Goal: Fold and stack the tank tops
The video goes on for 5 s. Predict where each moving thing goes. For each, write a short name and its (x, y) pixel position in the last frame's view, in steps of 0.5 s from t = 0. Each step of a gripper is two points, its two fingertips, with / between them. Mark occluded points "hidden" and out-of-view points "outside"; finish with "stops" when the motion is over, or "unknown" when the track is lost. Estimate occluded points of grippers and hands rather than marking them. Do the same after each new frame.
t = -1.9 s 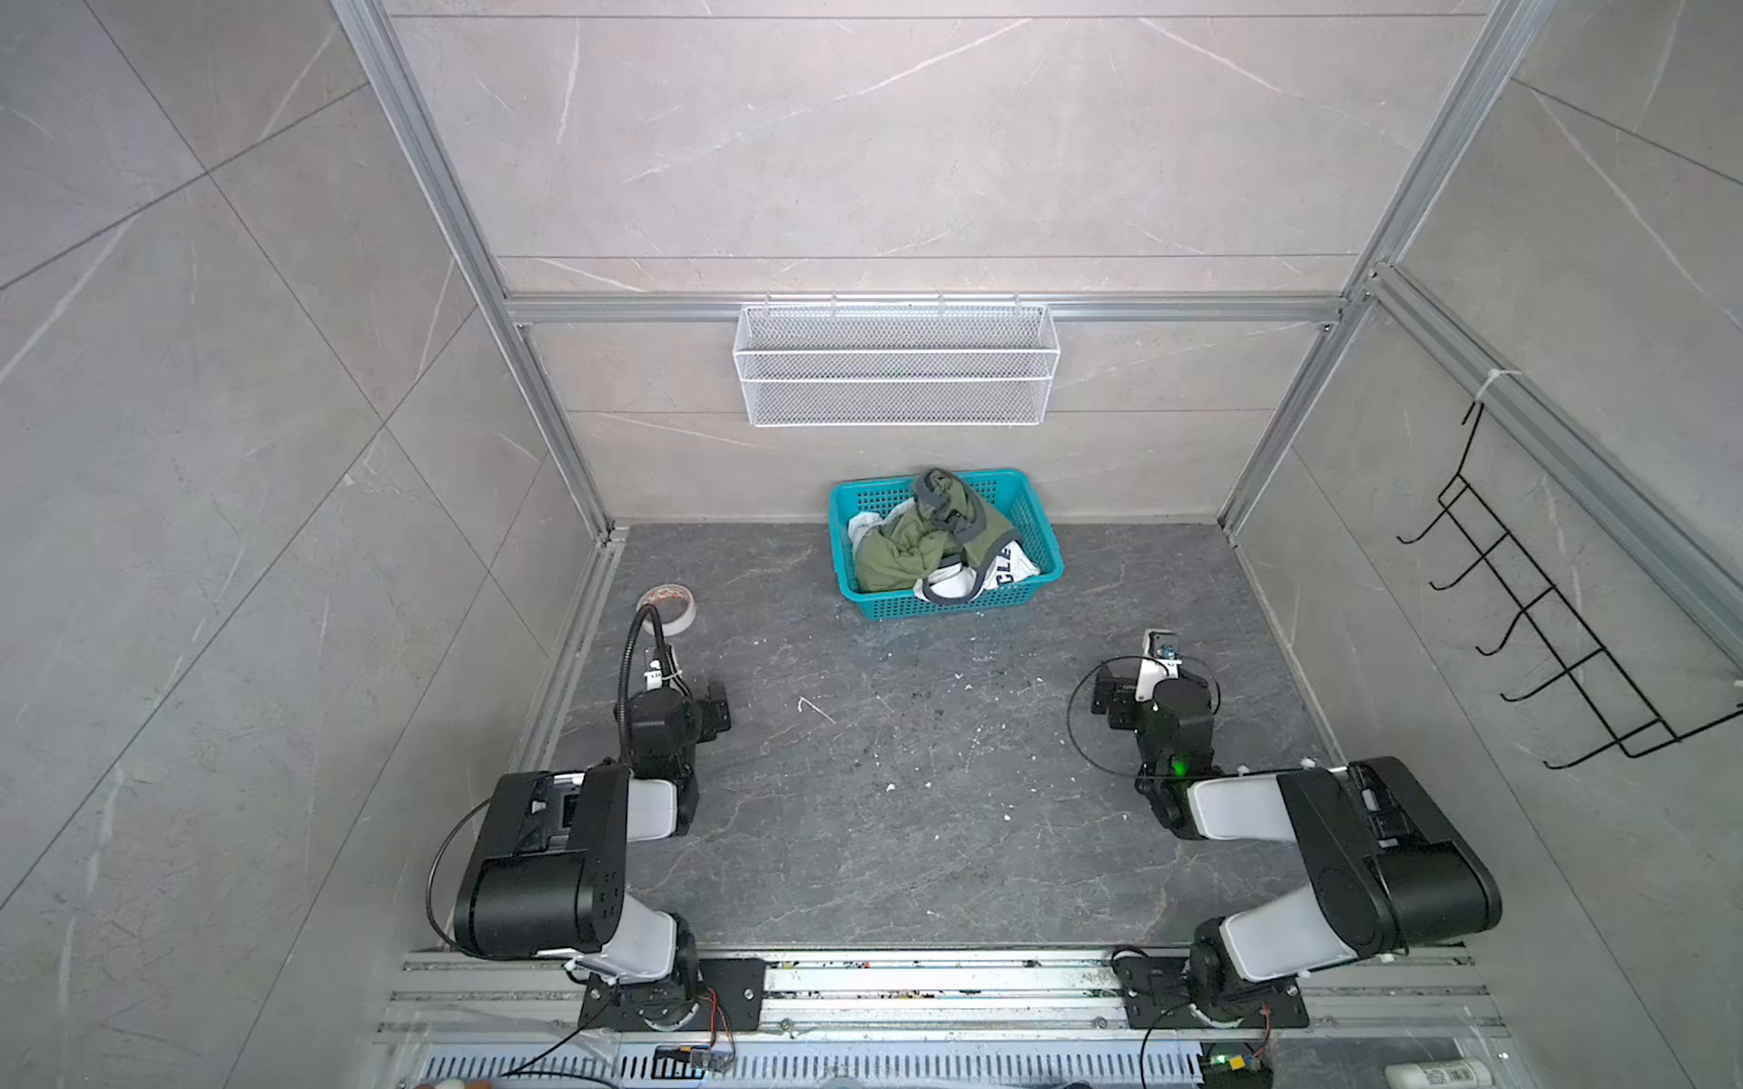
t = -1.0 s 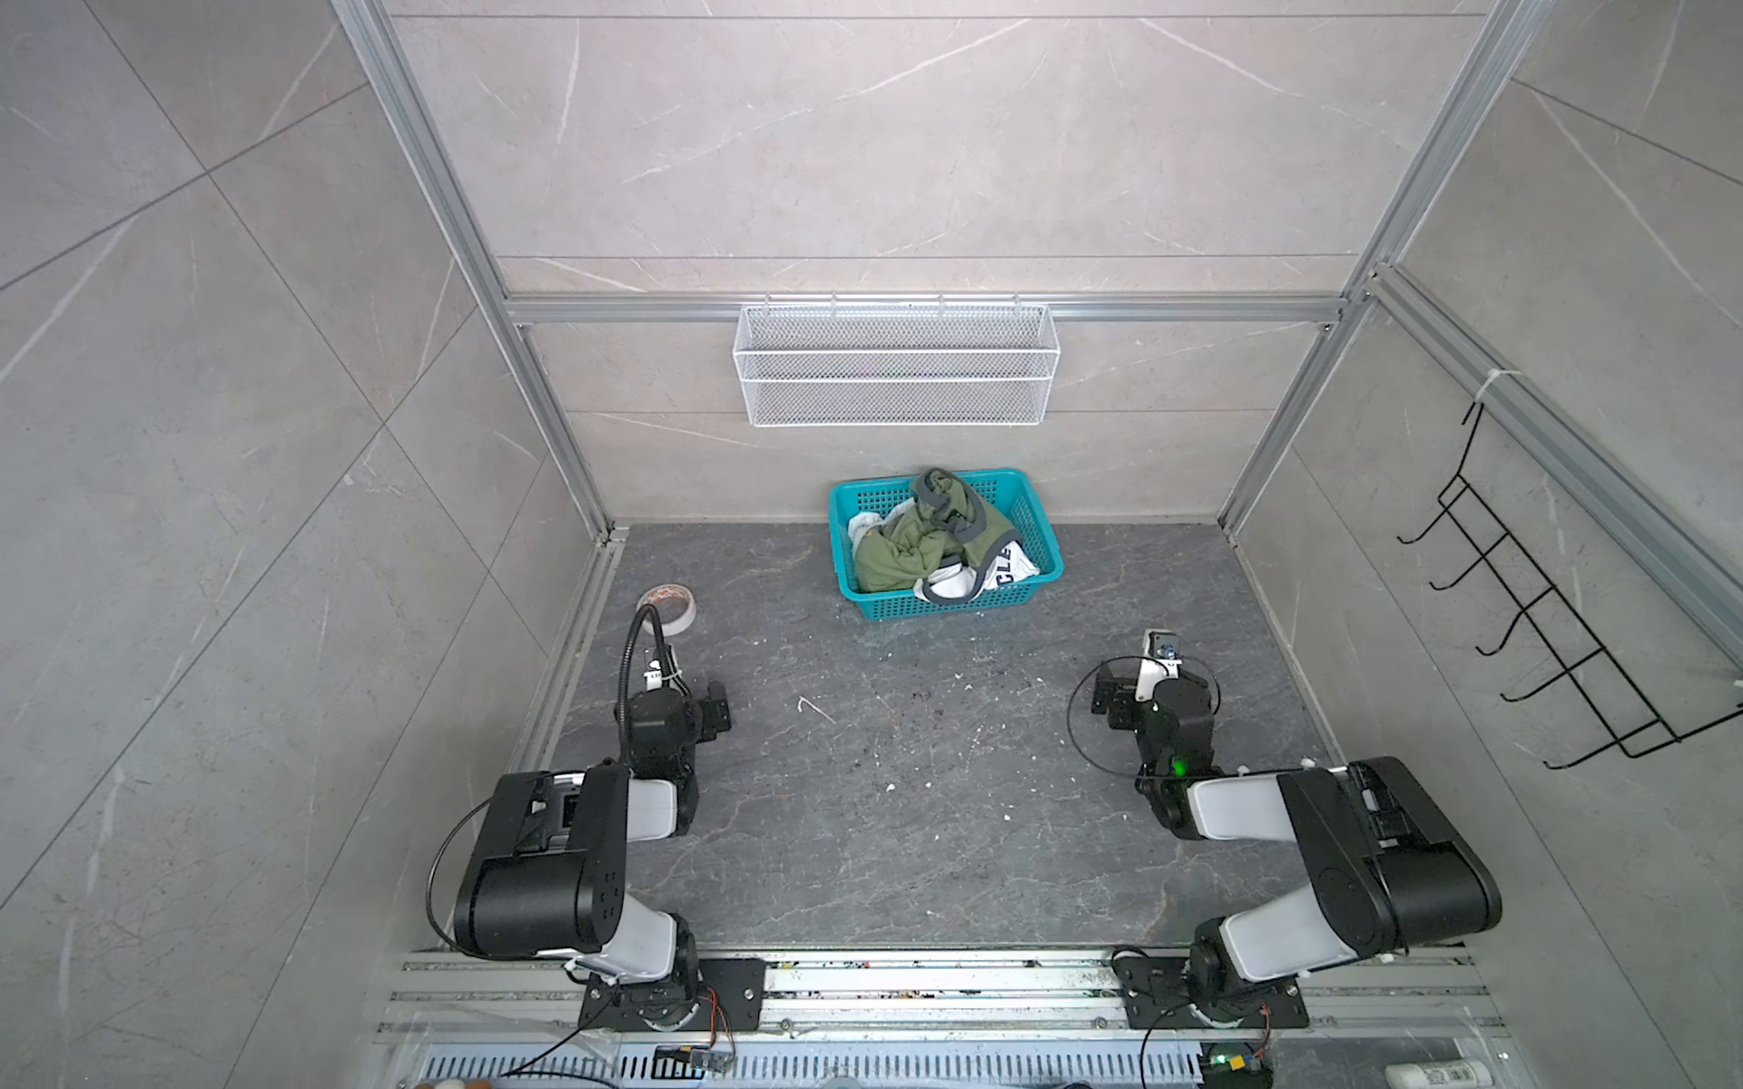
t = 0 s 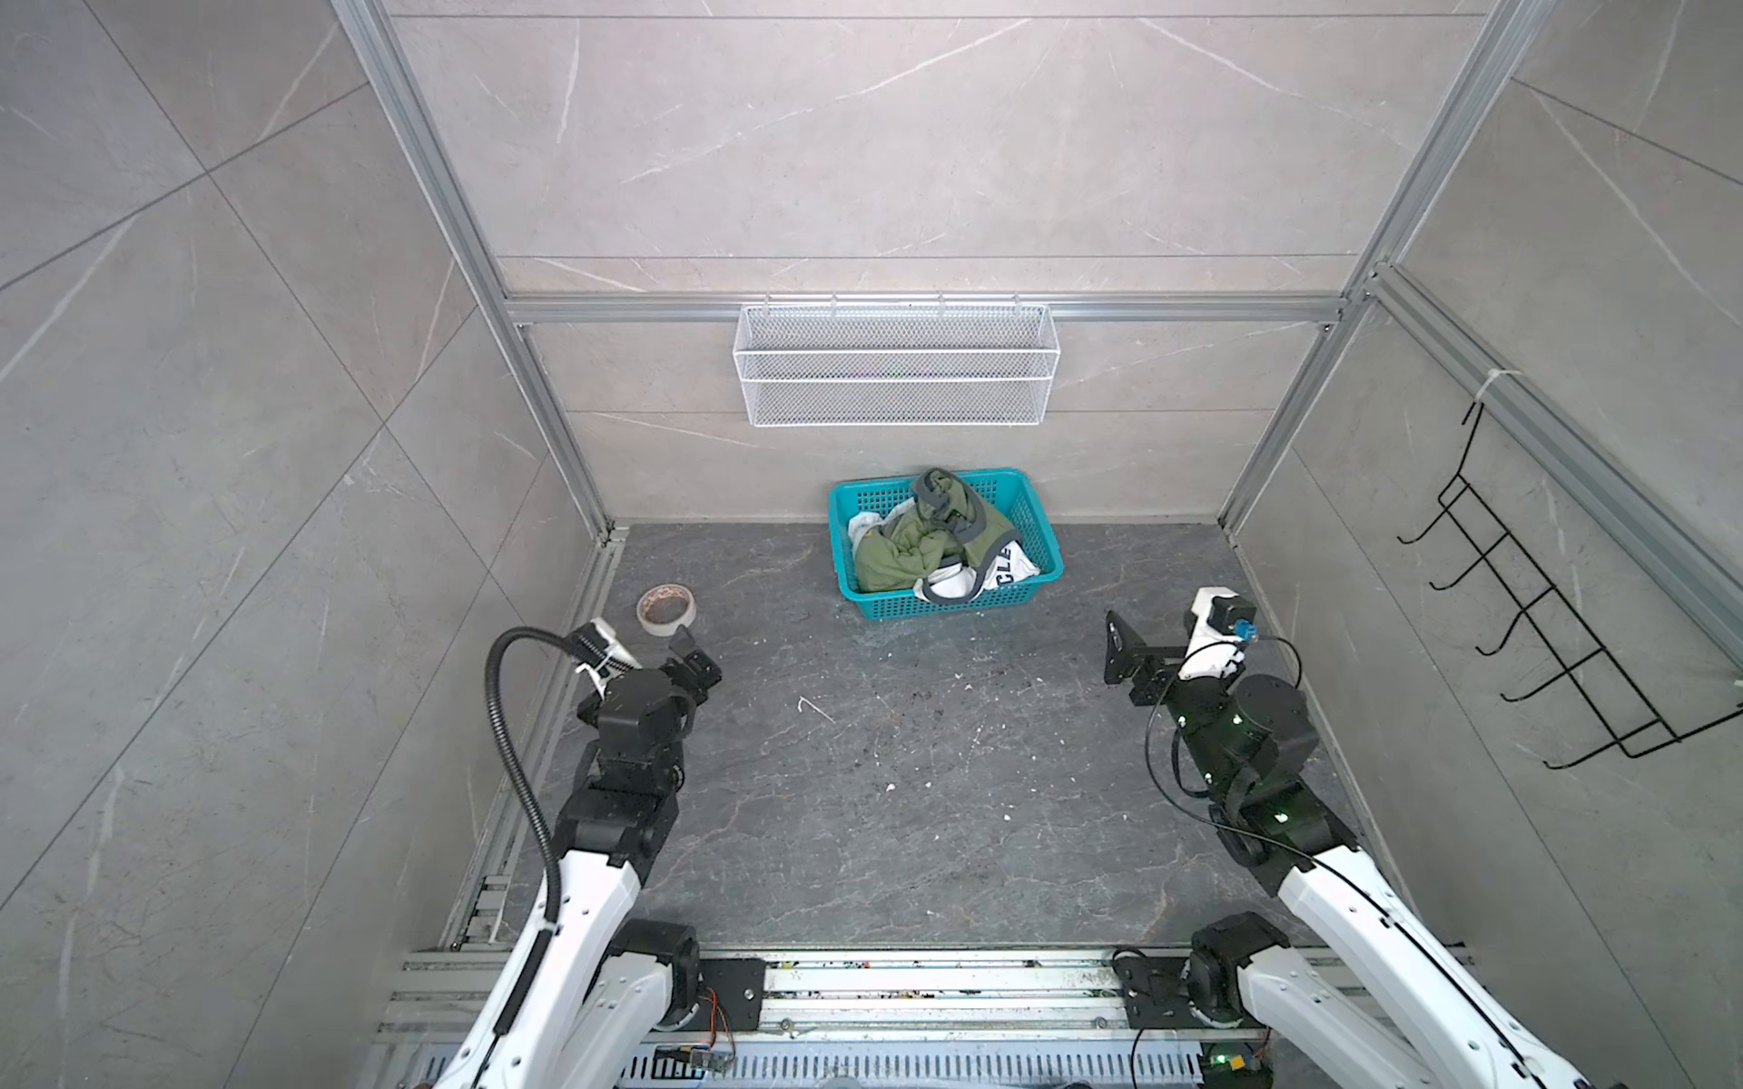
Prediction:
teal plastic basket: (945, 544) (945, 544) (945, 544) (945, 544) (945, 544) (945, 544) (945, 544) (948, 545) (991, 557) (1079, 577) (1149, 580)
green tank top: (929, 536) (929, 536) (929, 536) (929, 536) (929, 536) (929, 536) (929, 536) (933, 543) (998, 555) (1076, 577) (1144, 577)
white tank top: (948, 555) (948, 555) (948, 555) (948, 555) (948, 555) (948, 555) (948, 555) (950, 556) (984, 558) (1068, 580) (1136, 583)
robot's left gripper: (616, 676)/(677, 633) (683, 701)/(736, 665) (689, 707)/(742, 675) (693, 731)/(745, 698) stops
robot's right gripper: (1108, 615)/(1180, 612) (1009, 624)/(1068, 624) (967, 560)/(1020, 562) (960, 538)/(978, 538) (961, 531)/(966, 531) (928, 544)/(967, 546) (905, 523)/(955, 530) (927, 554)/(950, 555) (1038, 563)/(1041, 563) (1131, 598)/(1133, 599) (1199, 602)/(1200, 603)

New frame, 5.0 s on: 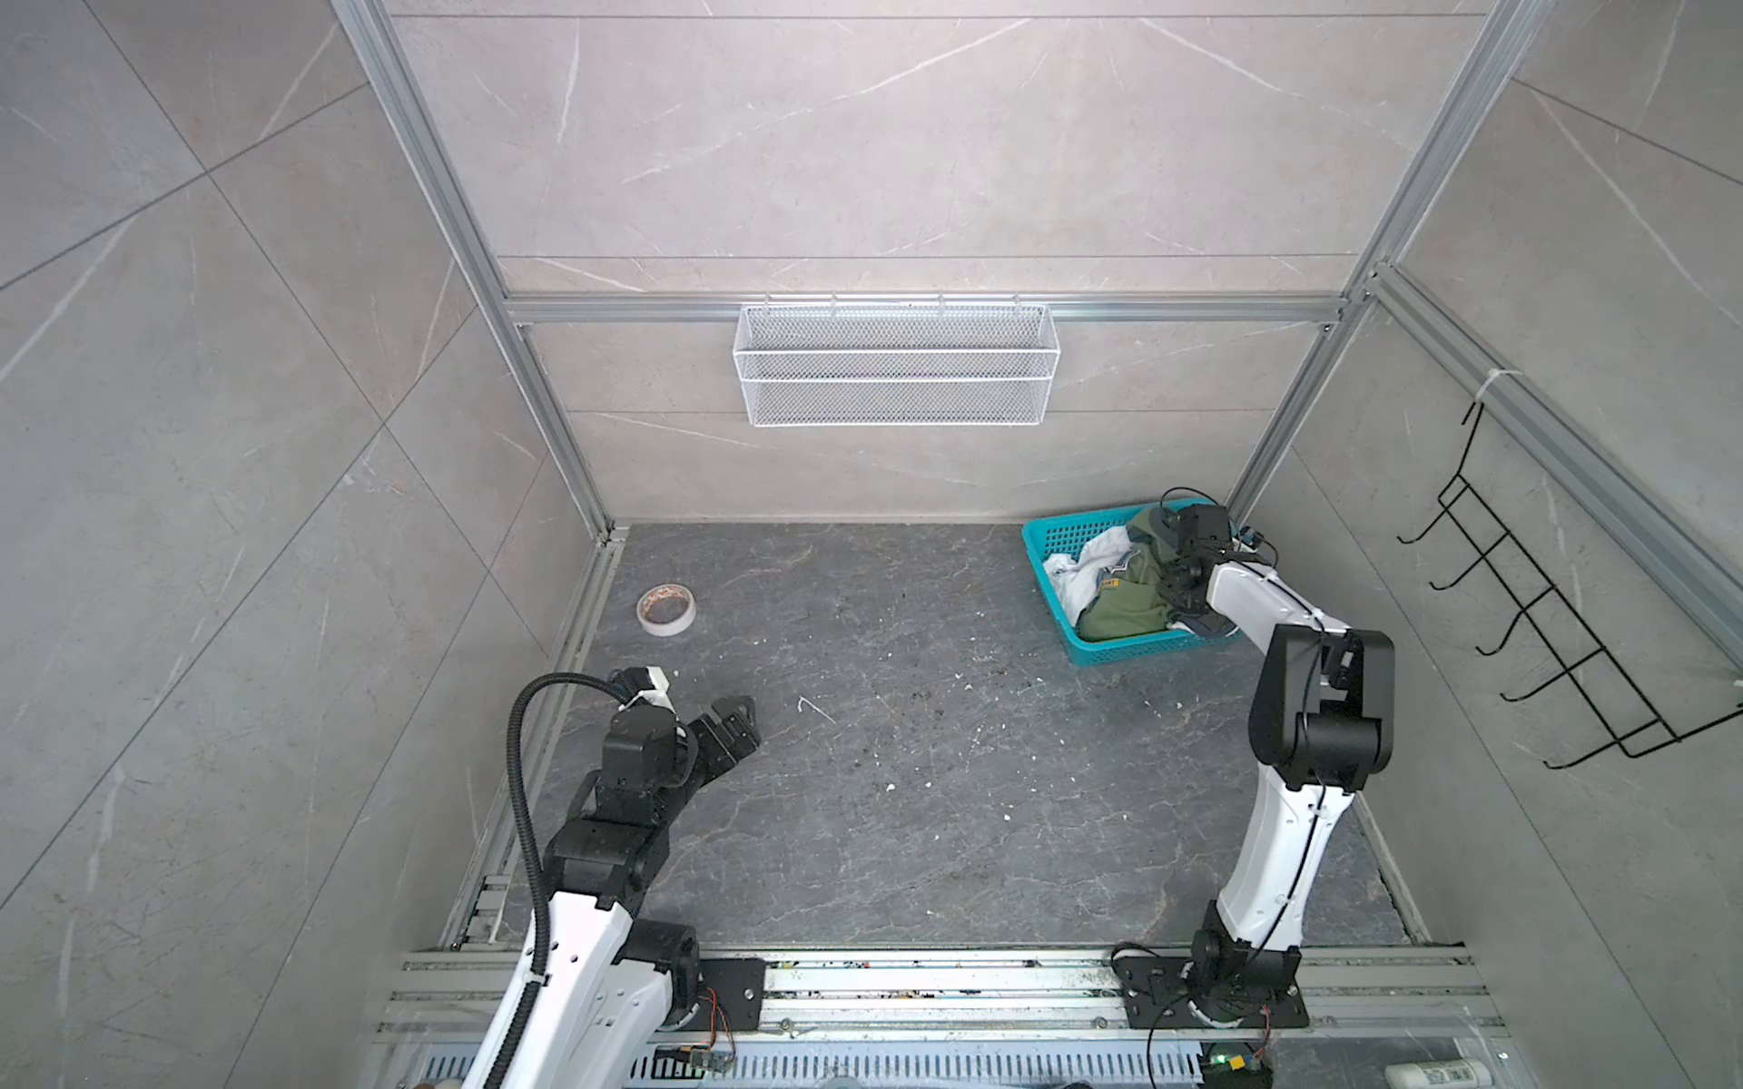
green tank top: (1144, 577) (1145, 578) (1139, 580) (1141, 578) (1152, 564) (1068, 550) (876, 741) (831, 792) (831, 792) (848, 781) (805, 596)
robot's left gripper: (690, 737)/(744, 703) (694, 740)/(749, 705) (699, 748)/(753, 714) (705, 751)/(758, 718) (708, 750)/(761, 717) (711, 751)/(763, 718) (683, 742)/(738, 707) (699, 769)/(754, 732) (712, 795)/(759, 759) (762, 757)/(769, 751) (716, 519)/(716, 519)
robot's right gripper: (1199, 602)/(1201, 603) (1188, 603)/(1189, 605) (1179, 585)/(1181, 587) (1176, 558)/(1177, 559) (1164, 519)/(1165, 521) (1112, 361)/(1114, 361) (831, 599)/(860, 584) (910, 700)/(960, 688) (839, 772)/(869, 766) (893, 728)/(894, 728) (893, 556)/(894, 556)

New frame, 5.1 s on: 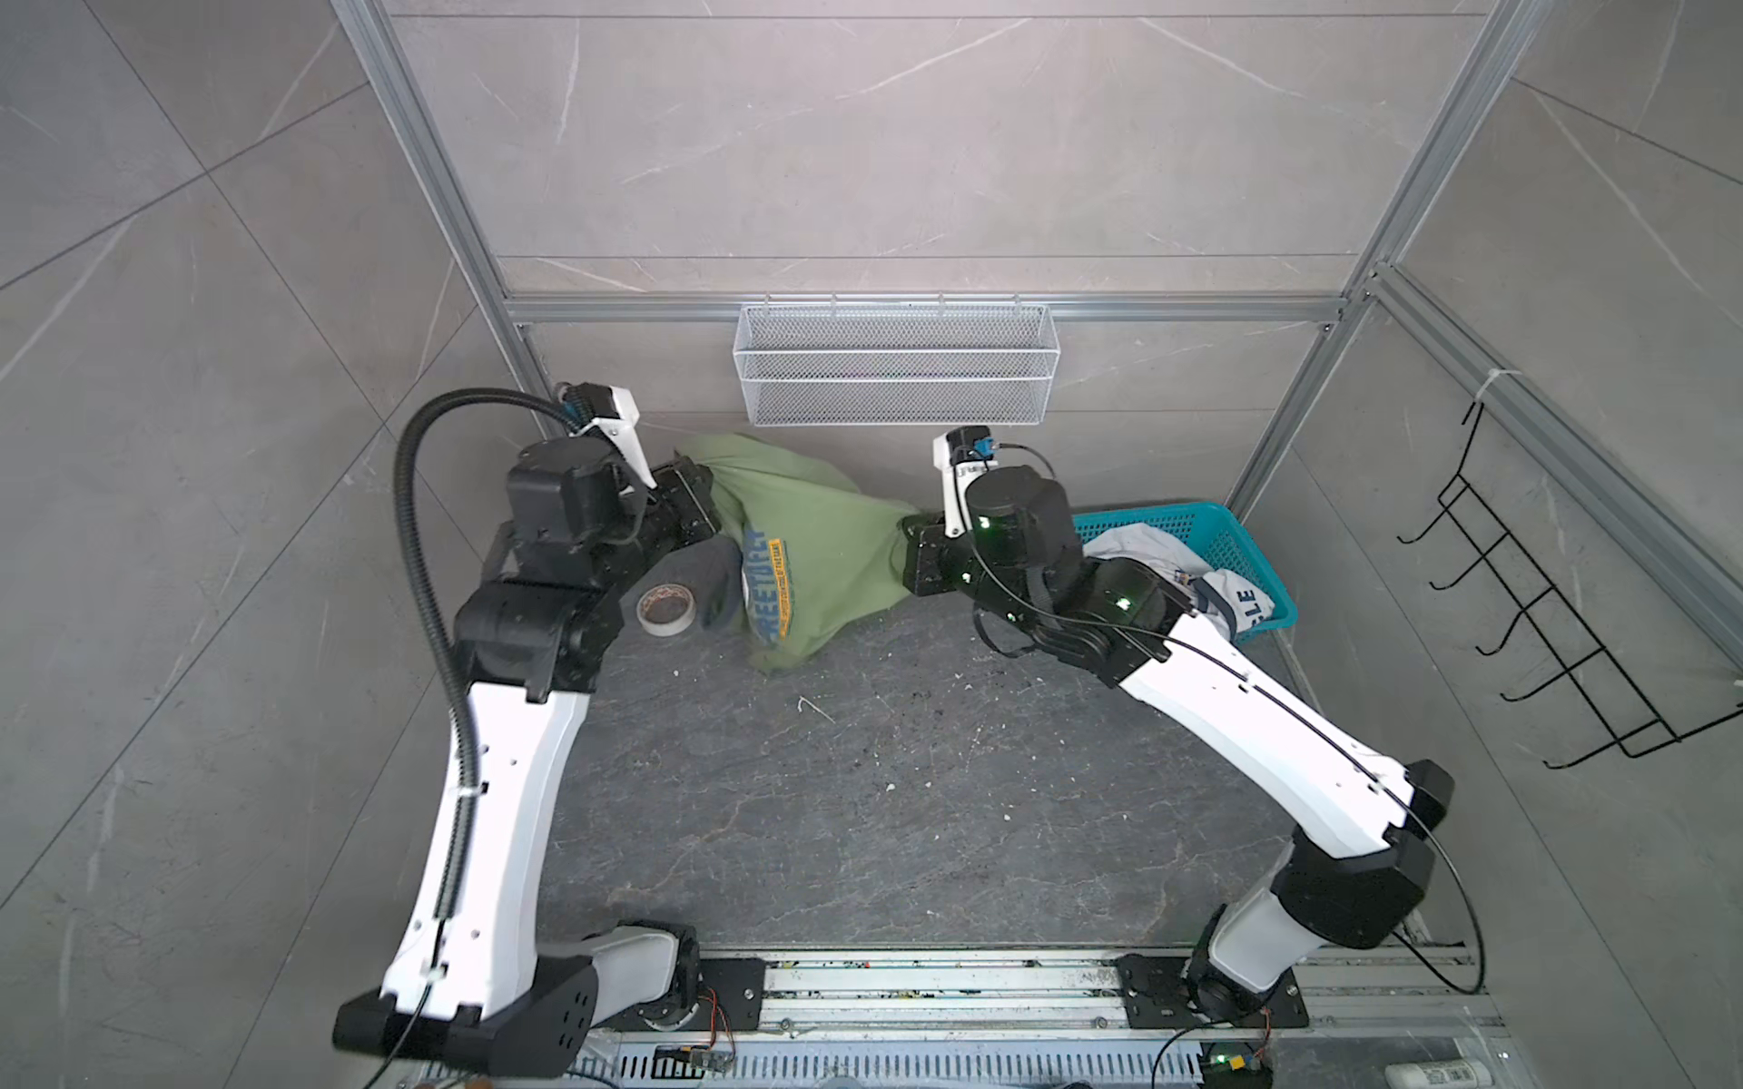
green tank top: (793, 550) (842, 692) (866, 702) (866, 700) (866, 694) (868, 616) (871, 711) (885, 738) stops
robot's left gripper: (695, 480)/(696, 479) (802, 756)/(834, 745) (772, 735)/(812, 717) (800, 758)/(827, 746) (817, 753)/(819, 753) (717, 539)/(718, 538) (746, 769)/(748, 768) (718, 725)/(755, 697) (686, 730)/(726, 696) (698, 771)/(740, 737) (732, 855)/(769, 832)
robot's right gripper: (905, 526)/(906, 526) (973, 704)/(1006, 695) (1030, 707)/(1078, 713) (1007, 742)/(1048, 752) (1016, 741)/(1017, 741) (1019, 564)/(1020, 564) (1058, 773)/(1070, 773) (1045, 718)/(1095, 725) (985, 680)/(1024, 684) (1015, 737)/(1057, 742) (1031, 747)/(1067, 755)

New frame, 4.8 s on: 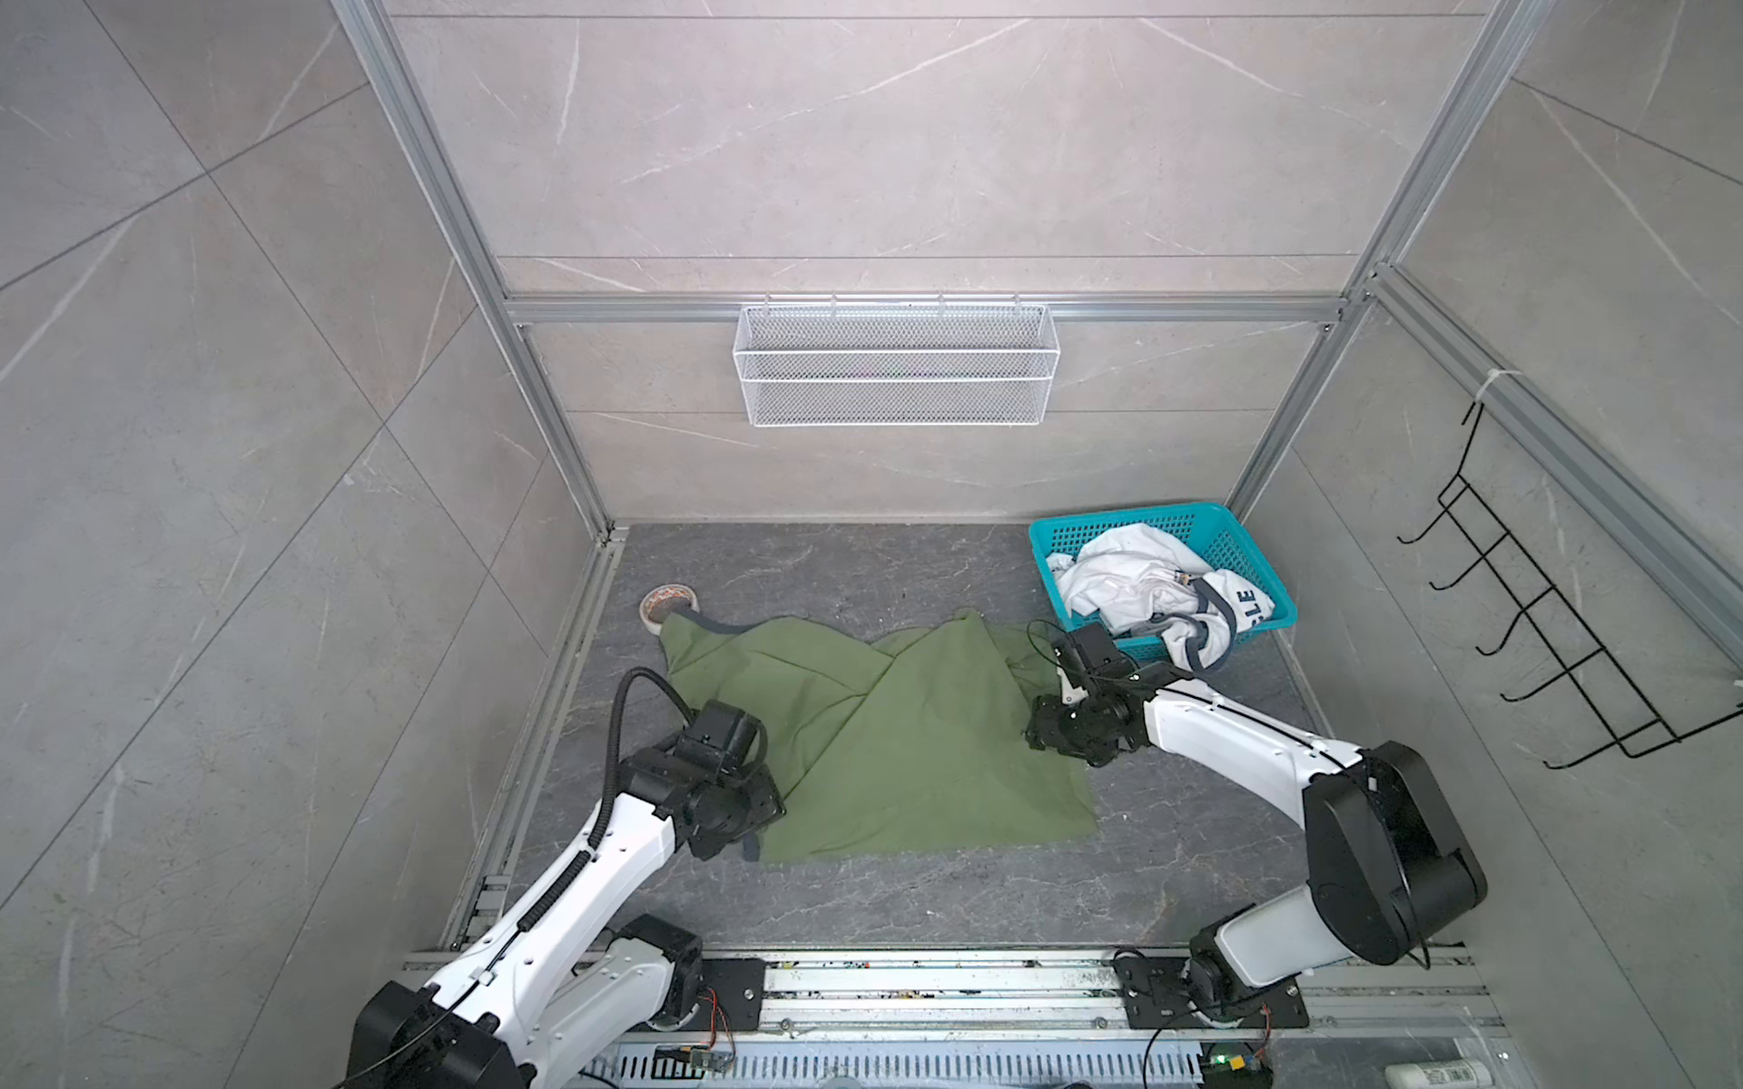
robot's right gripper: (1027, 737)/(1067, 745) (1028, 750)/(1064, 757) (1029, 752)/(1063, 760) (1031, 758)/(1052, 761) (1043, 756)/(1048, 757) (1052, 741)/(1053, 741) (1090, 799)/(1090, 799) (1070, 828)/(1092, 834) (1065, 827)/(1089, 834) (1060, 836)/(1083, 842) (1059, 841)/(1079, 846)

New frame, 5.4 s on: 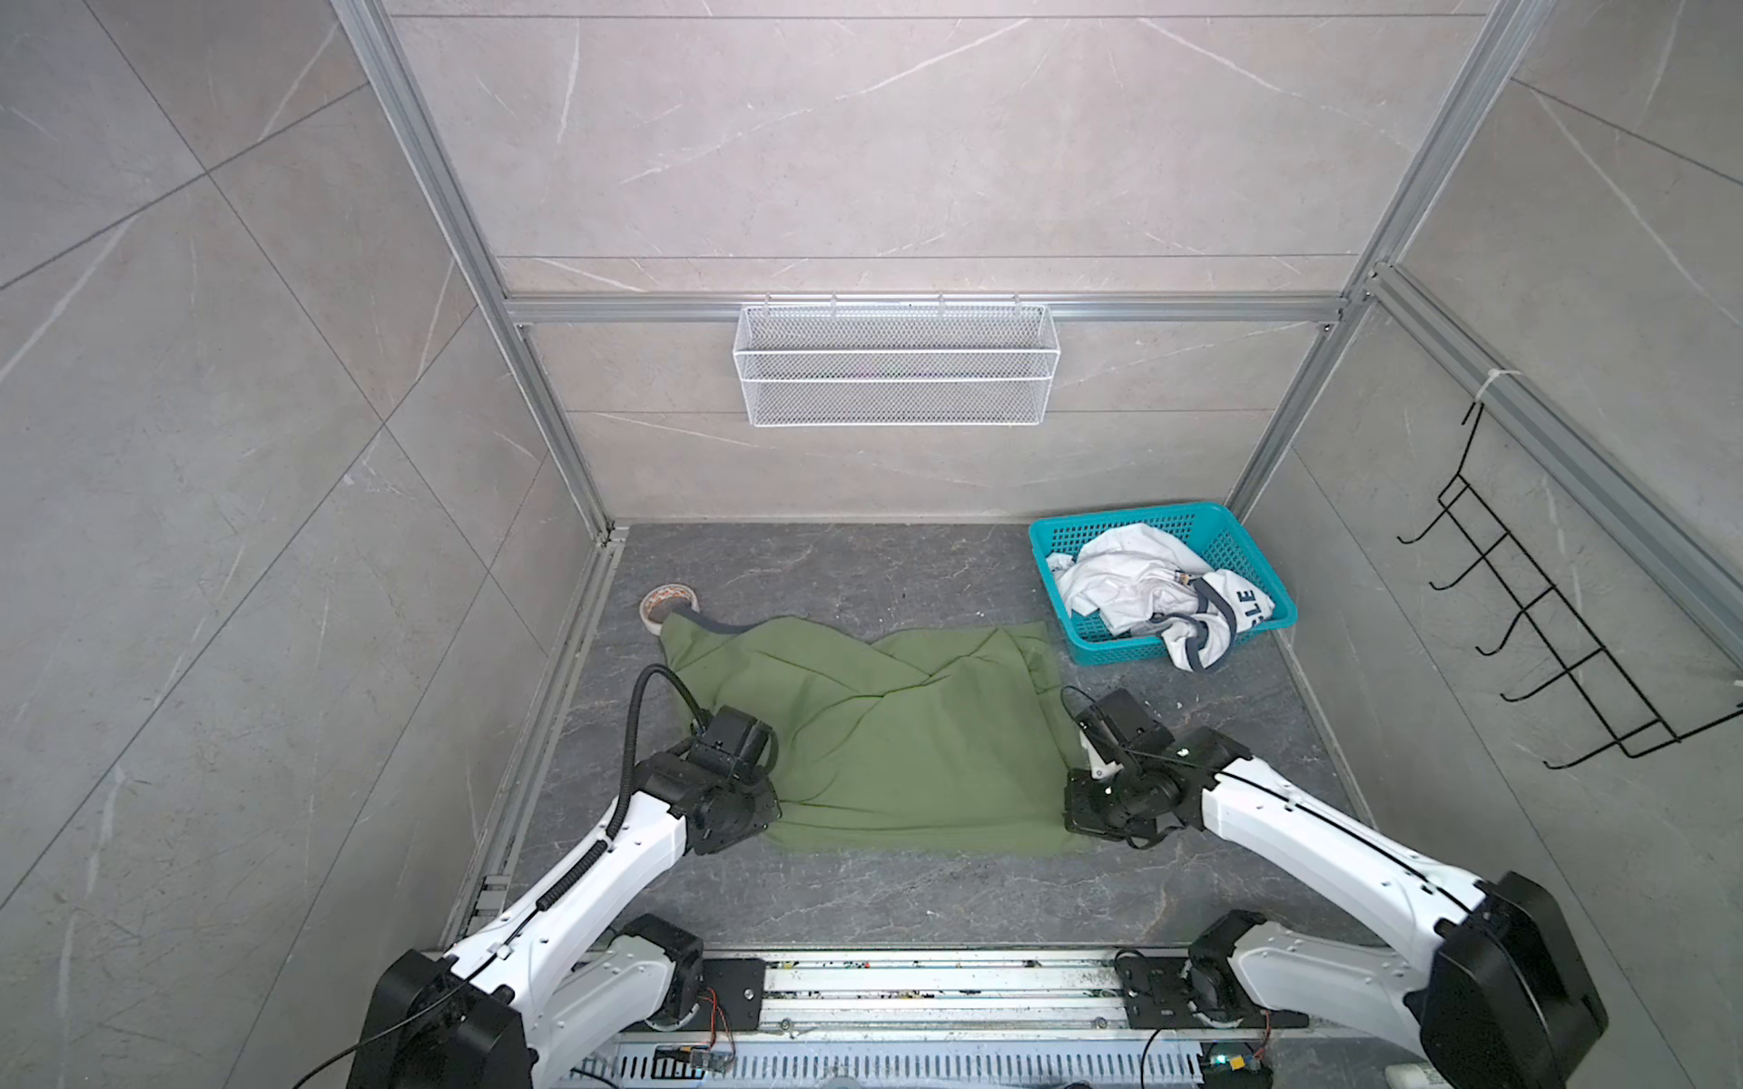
green tank top: (882, 735) (897, 676) (904, 626) (877, 613) (890, 487) (871, 596) (875, 692) (877, 713) stops
robot's left gripper: (749, 813)/(756, 809) (723, 667)/(730, 664) (646, 525)/(652, 524) (672, 459)/(676, 458) (656, 391)/(660, 390) (746, 656)/(748, 656) (781, 825)/(800, 813) (747, 768)/(785, 746) (814, 814)/(856, 802) (757, 860)/(802, 842) (778, 794)/(821, 777)
robot's right gripper: (1073, 822)/(1074, 823) (1115, 670)/(1116, 671) (1205, 497)/(1206, 497) (1103, 428)/(1104, 429) (1095, 363)/(1097, 363) (1059, 625)/(1059, 625) (1103, 798)/(1104, 798) (1117, 811)/(1161, 837) (1065, 785)/(1107, 806) (1048, 789)/(1091, 807) (1044, 779)/(1087, 796)

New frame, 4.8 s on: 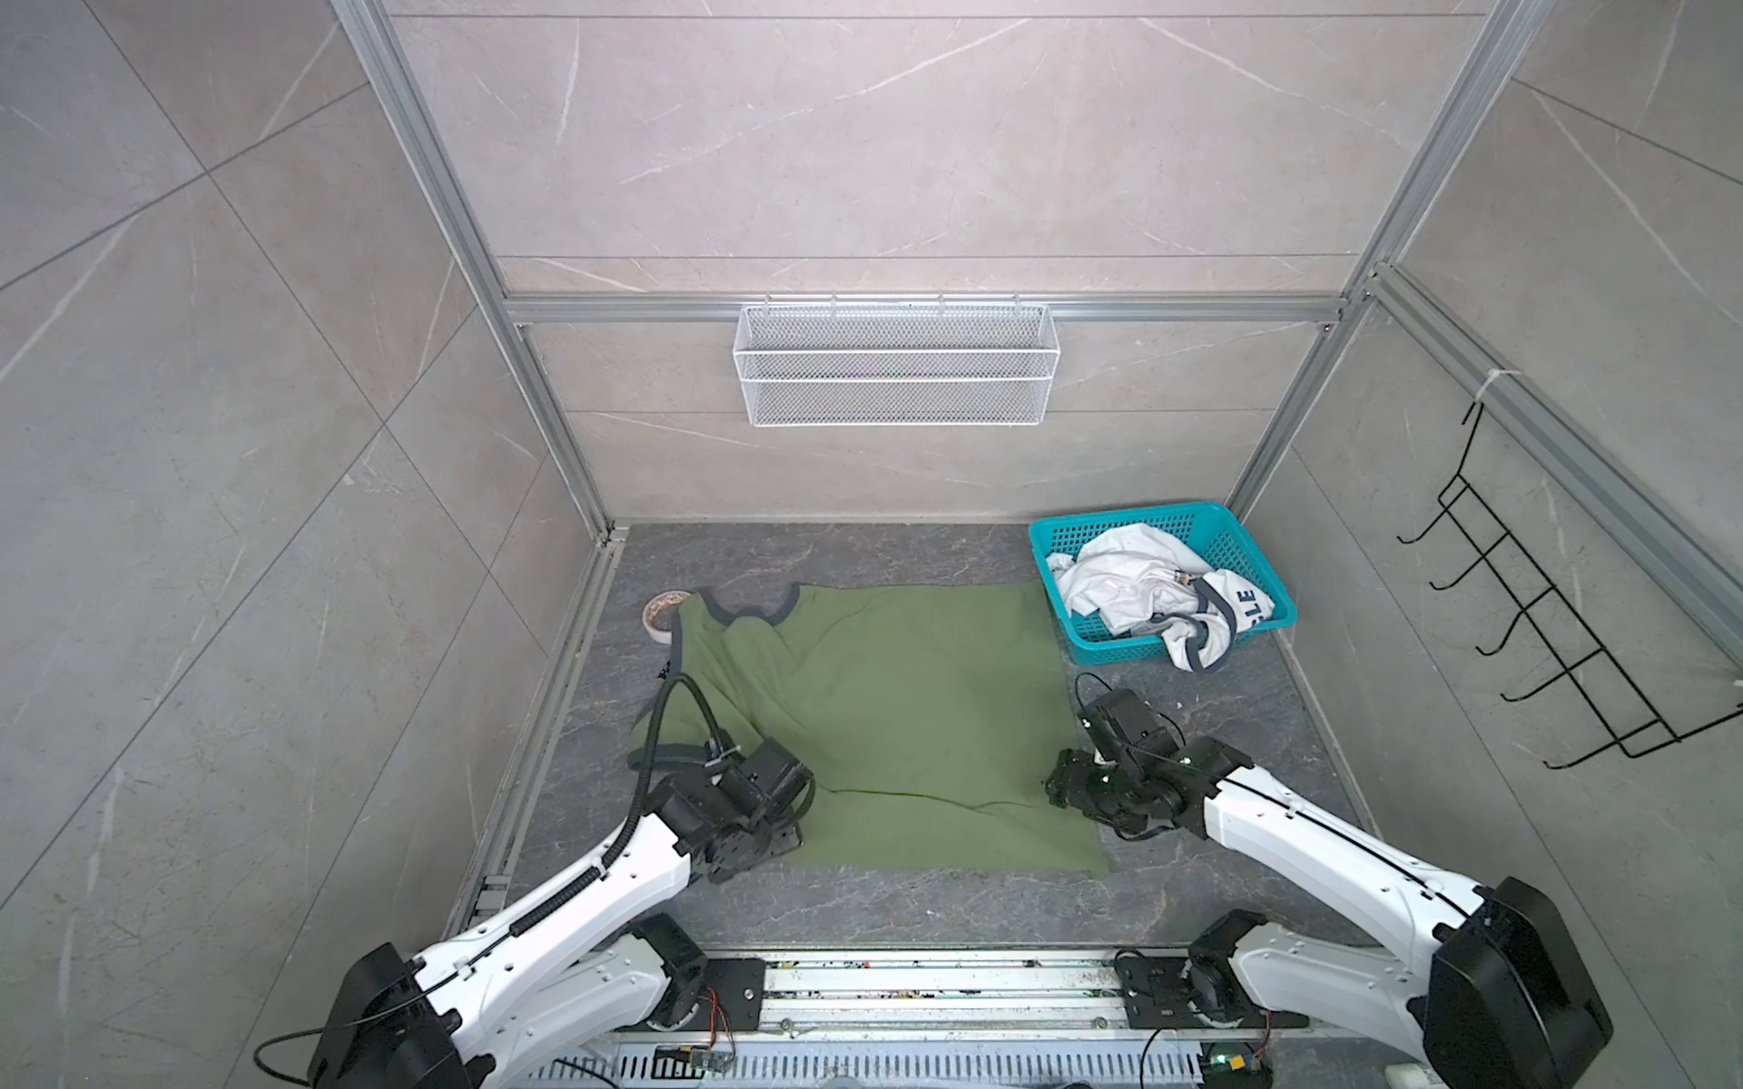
robot's left gripper: (744, 844)/(787, 824) (807, 818)/(848, 803) (769, 862)/(814, 845) (776, 826)/(822, 810) (831, 823)/(875, 812) (821, 747)/(864, 730) (706, 675)/(738, 647) (721, 631)/(751, 607) (692, 633)/(722, 609) (683, 616)/(720, 586) (685, 602)/(726, 568)
robot's right gripper: (1048, 788)/(1091, 805) (1024, 786)/(1067, 801) (1030, 791)/(1074, 806) (1035, 784)/(1083, 794) (1020, 848)/(1068, 856) (1065, 842)/(1114, 864) (1085, 838)/(1132, 871) (1087, 839)/(1134, 873) (1087, 839)/(1134, 873) (1087, 838)/(1134, 873) (1082, 807)/(1131, 838)

